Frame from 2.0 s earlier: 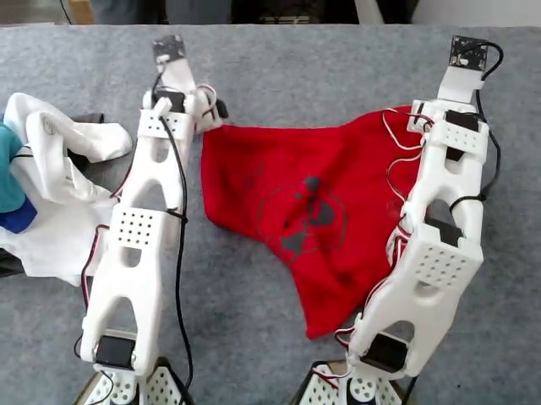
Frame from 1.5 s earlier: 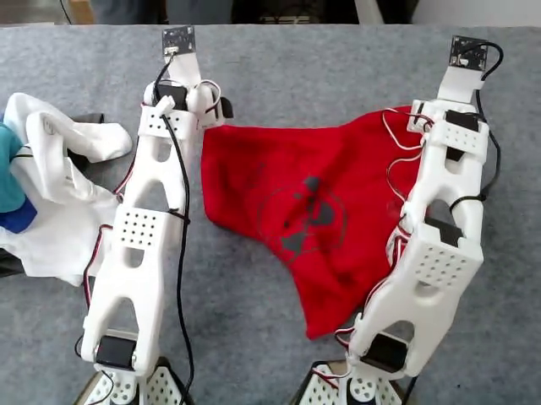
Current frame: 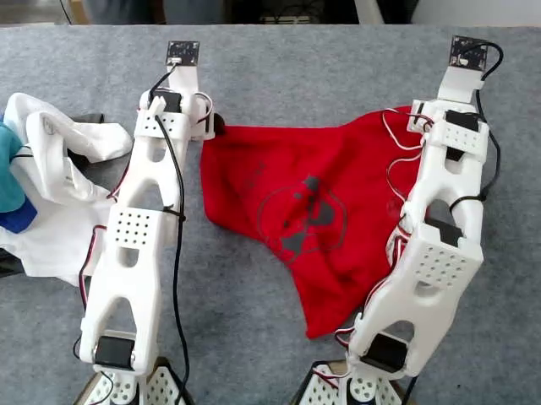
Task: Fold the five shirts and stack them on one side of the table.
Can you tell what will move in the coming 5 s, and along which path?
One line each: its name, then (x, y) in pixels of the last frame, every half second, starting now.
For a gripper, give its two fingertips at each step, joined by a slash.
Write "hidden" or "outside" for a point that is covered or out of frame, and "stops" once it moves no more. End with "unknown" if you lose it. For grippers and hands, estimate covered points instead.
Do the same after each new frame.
red T-shirt: (325, 201) (322, 192) (319, 183) (323, 198) (332, 228) (341, 258) (317, 213) (285, 150) (282, 166) (277, 189) (274, 197)
left gripper: (214, 137)/(206, 137) (211, 119)/(203, 119) (208, 101)/(200, 101) (169, 113)/(158, 112) (104, 144)/(91, 143) (40, 176)/(24, 174) (83, 121)/(69, 120) (152, 44)/(142, 45) (152, 86)/(143, 87) (151, 159)/(142, 159) (144, 204)/(136, 204)
right gripper: (414, 138)/(422, 140) (416, 120)/(424, 122) (417, 102)/(425, 105) (441, 125)/(450, 126) (479, 174)/(491, 172) (518, 223)/(531, 218) (467, 150)/(479, 146) (393, 46)/(404, 45) (388, 73)/(399, 72) (378, 164)/(388, 162) (370, 234)/(378, 231)

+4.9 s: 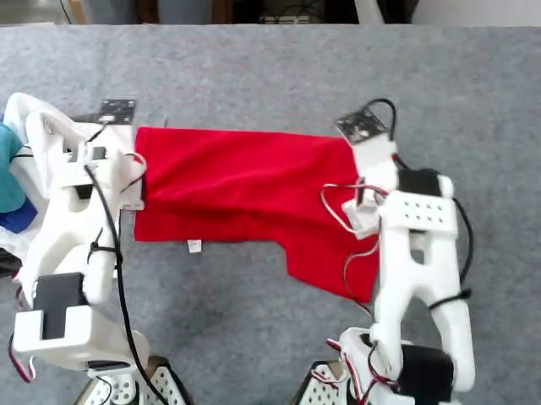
left gripper: (145, 201)/(136, 201) (144, 217)/(135, 216) (143, 234)/(134, 231) (145, 233)/(131, 230) (150, 224)/(125, 222) (132, 201)/(107, 200) (149, 201)/(134, 201) (154, 204)/(143, 204) stops
right gripper: (369, 233)/(377, 230) (374, 240)/(383, 237) (380, 247)/(389, 245) (381, 248)/(391, 245) (378, 247)/(391, 244) (349, 224)/(368, 221) (327, 227)/(346, 223) (338, 250)/(357, 241) (345, 268)/(366, 256) (317, 265)/(337, 255) (305, 275)/(324, 264)

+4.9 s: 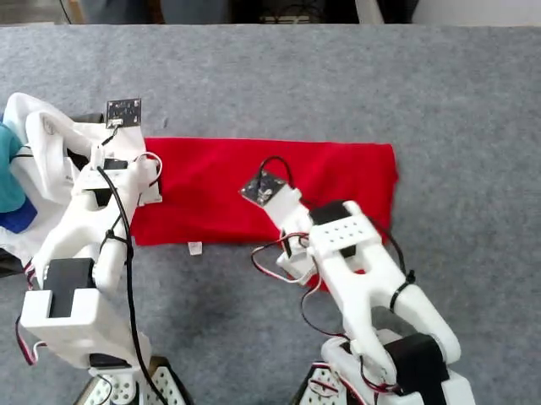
left gripper: (155, 205)/(144, 205) (155, 205)/(144, 205) (155, 205)/(144, 205) (155, 205)/(144, 205) (155, 205)/(144, 205) (153, 197)/(142, 197) (150, 183)/(138, 183) (158, 193)/(146, 193) (167, 210)/(156, 210) (174, 228)/(162, 228) (175, 240)/(164, 240)
right gripper: (305, 277)/(325, 266) (304, 270)/(322, 259) (308, 272)/(321, 264) (309, 272)/(322, 264) (368, 214)/(381, 210) (384, 197)/(398, 196) (392, 188)/(407, 187) (388, 198)/(404, 194) (380, 213)/(398, 204) (358, 252)/(379, 241) (334, 300)/(353, 290)

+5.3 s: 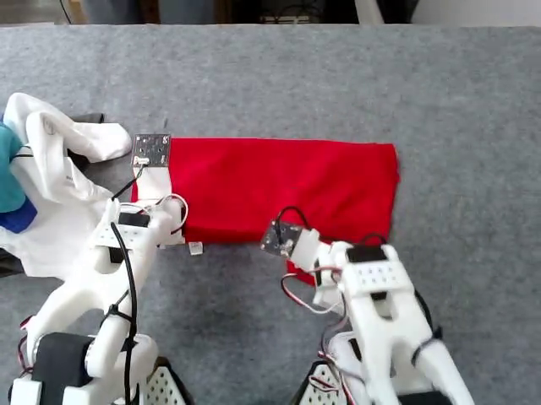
red T-shirt: (275, 201) (274, 202) (268, 195) (265, 192) (264, 192) (264, 192) (274, 191) (292, 191) (309, 190) stops
left gripper: (175, 240)/(164, 240) (175, 240)/(164, 240) (175, 240)/(164, 240) (175, 240)/(164, 240) (174, 240)/(162, 240) (172, 240)/(160, 240) (174, 229)/(159, 230) (178, 212)/(160, 214) (183, 194)/(161, 197) (194, 187)/(170, 190) (200, 186)/(176, 186)
right gripper: (336, 302)/(350, 295) (341, 287)/(349, 283) (346, 238)/(355, 235) (345, 201)/(354, 197) (349, 190)/(358, 187) (359, 191)/(369, 191) (376, 190)/(386, 191) (398, 188)/(408, 189) (419, 186)/(429, 188) (434, 158)/(446, 160) (447, 135)/(460, 137)

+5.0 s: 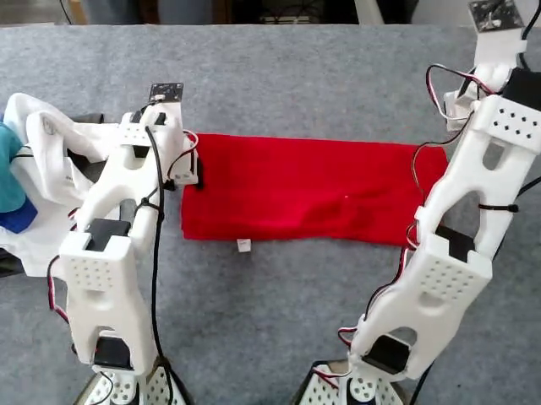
red T-shirt: (313, 190) (312, 190) (287, 187) (287, 182) (318, 186) (332, 187) (334, 188) stops
left gripper: (200, 186)/(176, 186) (200, 187)/(189, 186) (175, 179)/(167, 177) (194, 147)/(186, 145) (292, 166)/(284, 163) (344, 177)/(333, 174) (367, 175)/(348, 174) (391, 173)/(363, 175) (275, 122)/(246, 125) (246, 137)/(224, 137) (246, 146)/(227, 144)
right gripper: (447, 135)/(460, 137) (458, 118)/(471, 121) (489, 111)/(501, 116) (528, 135)/(539, 141) outside outside outside outside (458, 128)/(471, 132) (410, 180)/(422, 180) (402, 199)/(414, 199)

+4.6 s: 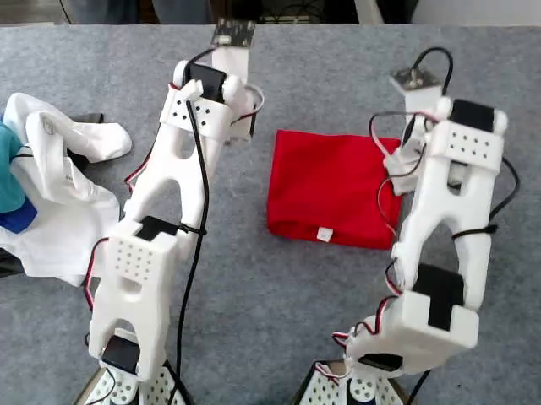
left gripper: (246, 144)/(226, 143) (246, 146)/(228, 144) (246, 149)/(230, 146) (271, 164)/(259, 161) (280, 159)/(269, 156) (260, 142)/(247, 138) (250, 188)/(237, 183) (246, 213)/(233, 207) (222, 212)/(210, 207) (194, 248)/(183, 243) (194, 249)/(182, 244)
right gripper: (398, 192)/(410, 192) (403, 201)/(415, 201) (409, 209)/(421, 209) (396, 230)/(407, 231) (403, 226)/(414, 228) (403, 189)/(415, 189) (395, 160)/(407, 160) (404, 154)/(415, 156) (413, 154)/(425, 156) (401, 206)/(413, 210) (388, 203)/(399, 208)

